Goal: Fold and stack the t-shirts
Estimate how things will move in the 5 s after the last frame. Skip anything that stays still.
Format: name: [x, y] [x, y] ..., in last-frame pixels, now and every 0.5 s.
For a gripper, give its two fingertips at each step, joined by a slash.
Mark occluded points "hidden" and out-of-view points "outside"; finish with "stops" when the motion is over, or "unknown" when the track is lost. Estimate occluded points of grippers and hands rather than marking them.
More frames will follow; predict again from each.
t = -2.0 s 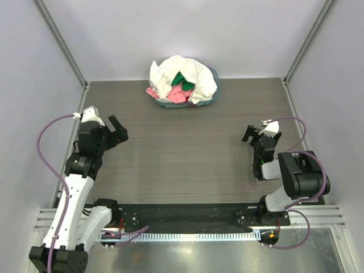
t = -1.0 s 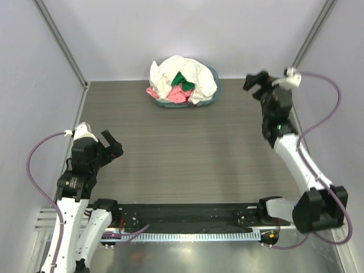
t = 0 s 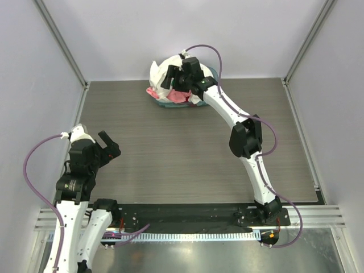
white t-shirt with robot arm print: [183, 77] [183, 77] [181, 76] [177, 82] [195, 131] [218, 175] [221, 175] stops
robot's left gripper: [98, 155]/[117, 144] [98, 155]/[117, 144] [97, 156]/[116, 144] [97, 156]/[116, 144] [98, 156]/[117, 144] [101, 155]/[120, 145] [100, 155]/[119, 144] [100, 155]/[118, 144] [99, 155]/[118, 144] [117, 156]/[135, 147] [153, 170]/[167, 167]
robot's right gripper: [161, 86]/[174, 88] [159, 88]/[170, 89] [158, 87]/[159, 87] [140, 54]/[140, 54] [225, 82]/[225, 82] [255, 136]/[271, 150] [189, 175]/[210, 174] [186, 196]/[198, 194] [193, 198]/[196, 198] [201, 187]/[202, 187] [227, 165]/[227, 165]

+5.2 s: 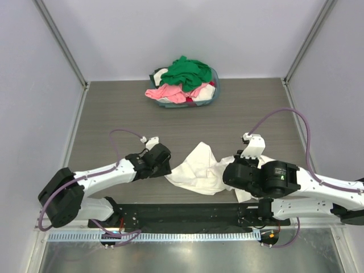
white t-shirt with robot arm print: [221, 172] [221, 172] [221, 172] [207, 160] [208, 151] [204, 162] [189, 178] [192, 171] [201, 150] [197, 141] [197, 148]
robot's left gripper: [160, 172]/[170, 169] [166, 172]/[170, 171] [170, 165]/[170, 165] [146, 137]/[146, 137] [82, 113]/[82, 113] [104, 138]/[104, 138] [134, 172]/[148, 169] [138, 165]/[154, 161] [131, 158]/[147, 153] [142, 159]/[159, 154] [157, 149]/[167, 145]
robot's right gripper: [232, 165]/[232, 165] [235, 166]/[235, 166] [236, 166]/[236, 166] [251, 129]/[251, 129] [318, 90]/[318, 90] [288, 116]/[288, 116] [241, 158]/[241, 158] [248, 142]/[248, 143] [239, 56]/[239, 56] [242, 68]/[242, 68] [234, 85]/[234, 85]

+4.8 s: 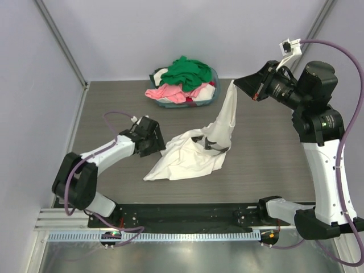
white t-shirt with robot arm print: [197, 147] [197, 149] [190, 133] [181, 140] [179, 144] stops
teal basket of clothes: [185, 87] [185, 87] [185, 87] [185, 87] [185, 87] [185, 87] [149, 89] [114, 91] [103, 92] stops
robot's left gripper: [150, 153]/[164, 148] [171, 146]/[171, 145] [147, 90]/[147, 90] [115, 167]/[132, 155] [127, 135]/[145, 125] [146, 100]/[155, 93] [131, 100]/[132, 99] [83, 109]/[94, 95] [121, 111]/[131, 106] [138, 141]/[144, 138] [141, 138]/[147, 135]
robot's right gripper: [236, 80]/[236, 80] [234, 87]/[234, 87] [242, 67]/[242, 67] [261, 128]/[261, 129] [253, 141]/[253, 141] [250, 146]/[250, 146] [249, 148]/[249, 148] [246, 147]/[247, 147] [244, 148]/[245, 148] [244, 149]/[244, 149] [244, 151]/[245, 151]

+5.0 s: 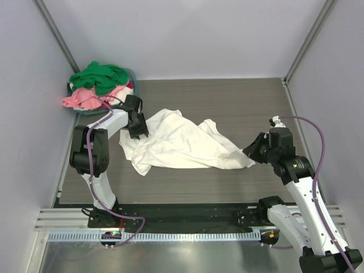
white t-shirt with robot arm print: [179, 144] [179, 144] [179, 144] [178, 141] [199, 133] [222, 137] [205, 151] [192, 155] [192, 151] [194, 150] [203, 144]
robot's left gripper: [140, 138]/[147, 136] [142, 137]/[145, 136] [143, 136]/[143, 136] [135, 124]/[135, 124] [100, 92]/[100, 92] [59, 93]/[60, 93] [104, 85]/[104, 85] [109, 119]/[120, 110] [117, 144]/[127, 137] [122, 147]/[131, 142] [141, 126]/[149, 122]
robot's right gripper: [244, 151]/[245, 151] [244, 152]/[244, 152] [244, 152]/[244, 152] [248, 143]/[248, 143] [297, 101]/[297, 101] outside [294, 39]/[294, 39] [238, 86]/[257, 87] [216, 98]/[231, 102] [209, 102]/[221, 108] [236, 97]/[247, 105]

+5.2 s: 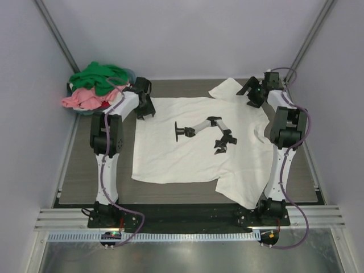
white t-shirt with robot arm print: [206, 142] [206, 142] [206, 142] [206, 142] [206, 141] [206, 138] [203, 129] [202, 127] [202, 127] [202, 128] [200, 133]
robot's left gripper: [145, 119]/[152, 115] [122, 125]/[140, 115] [127, 179]/[141, 170] [132, 176]/[137, 173] [134, 170]/[134, 170] [128, 167]/[128, 167] [129, 157]/[129, 157] [132, 161]/[132, 160] [131, 159]/[131, 159] [130, 162]/[130, 162] [126, 166]/[126, 166]
robot's right gripper: [236, 94]/[247, 103] [238, 86]/[253, 96] [240, 141]/[259, 152] [240, 156]/[258, 168] [232, 148]/[250, 158] [221, 122]/[237, 129] [216, 101]/[231, 107] [238, 155]/[255, 166] [236, 175]/[248, 183] [239, 179]/[239, 179] [250, 174]/[250, 174]

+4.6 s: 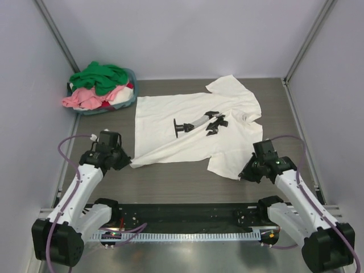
white t-shirt with robot arm print: [202, 129] [199, 134] [197, 136] [197, 130] [197, 127] [197, 126] [197, 126] [197, 126] [198, 118] [197, 128] [196, 141]
robot's left gripper: [130, 161]/[130, 161] [125, 168]/[125, 168] [124, 165]/[124, 165] [126, 141]/[126, 141] [127, 131]/[127, 131] [120, 128]/[131, 122] [124, 163]/[135, 153] [129, 159]/[136, 151] [131, 141]/[131, 141] [128, 169]/[128, 169] [122, 176]/[130, 162]
robot's right gripper: [240, 176]/[240, 176] [251, 175]/[251, 175] [254, 163]/[254, 164] [248, 131]/[248, 131] [245, 116]/[245, 116] [239, 101]/[255, 108] [252, 149]/[261, 157] [254, 150]/[260, 156] [263, 137]/[263, 137] [261, 160]/[261, 160] [252, 161]/[263, 175]

